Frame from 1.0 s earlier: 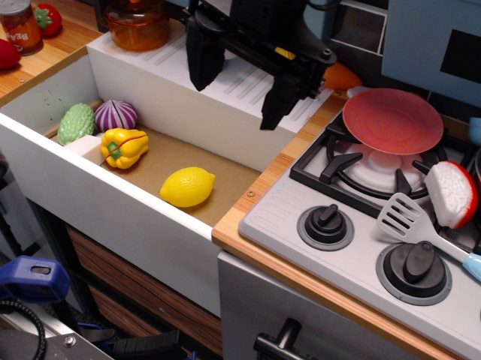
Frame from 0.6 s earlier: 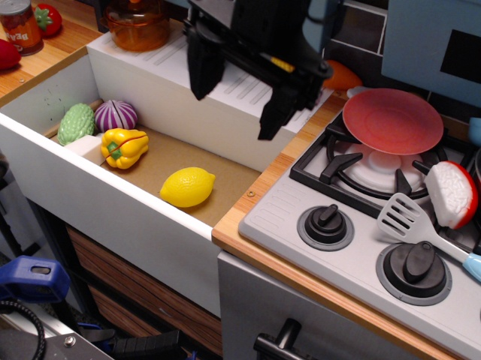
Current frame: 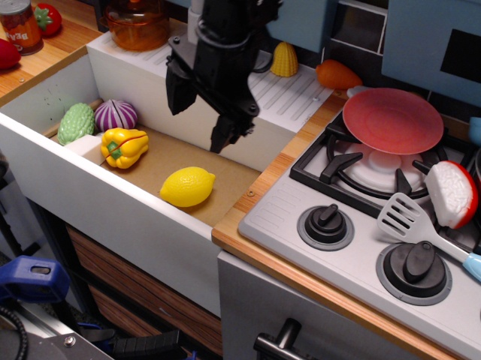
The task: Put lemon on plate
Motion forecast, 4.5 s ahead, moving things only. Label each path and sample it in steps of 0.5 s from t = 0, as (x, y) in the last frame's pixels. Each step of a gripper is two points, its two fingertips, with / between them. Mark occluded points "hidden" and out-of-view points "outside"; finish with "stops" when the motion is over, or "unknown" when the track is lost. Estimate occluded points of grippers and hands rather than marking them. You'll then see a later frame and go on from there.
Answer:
yellow lemon: (187, 187) (187, 187) (187, 187) (185, 174) (186, 172) (196, 154) (222, 101) (321, 84) (386, 86) (397, 88)
black gripper: (174, 114)/(215, 153) (160, 137)/(193, 172) (159, 163)/(185, 196) (162, 170)/(185, 201) (165, 178)/(185, 204) (171, 160)/(193, 187) (193, 106)/(219, 137) (287, 88)/(319, 123) (356, 89)/(390, 124) (362, 92)/(398, 127)

